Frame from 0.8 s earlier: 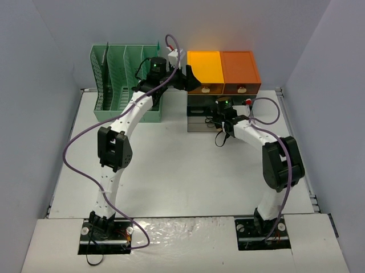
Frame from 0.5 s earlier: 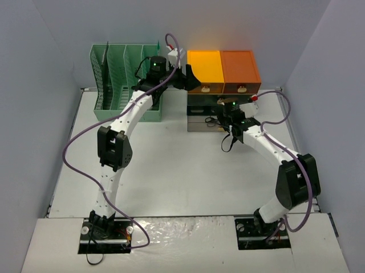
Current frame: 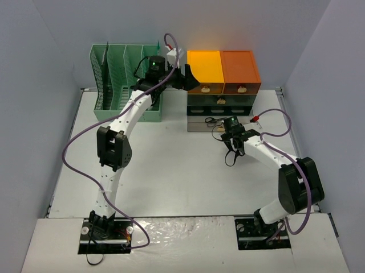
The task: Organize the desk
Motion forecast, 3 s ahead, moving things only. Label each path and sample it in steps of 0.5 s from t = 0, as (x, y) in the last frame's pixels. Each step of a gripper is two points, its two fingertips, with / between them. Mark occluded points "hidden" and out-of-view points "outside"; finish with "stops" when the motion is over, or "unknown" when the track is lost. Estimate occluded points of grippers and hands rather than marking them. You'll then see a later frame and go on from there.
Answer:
dark translucent drawer: (220, 118) (220, 118) (220, 115) (220, 107) stops
left gripper: (178, 65)/(187, 64) (178, 70)/(188, 69) (178, 71)/(188, 70) (178, 71)/(188, 69) (177, 75)/(187, 74) (174, 90)/(183, 89) (170, 103)/(180, 103)
right gripper: (222, 125)/(229, 127) (221, 122)/(228, 125) (221, 117)/(228, 119) (223, 111)/(230, 113) (224, 108)/(231, 110) (221, 112)/(228, 116) (219, 111)/(226, 117)

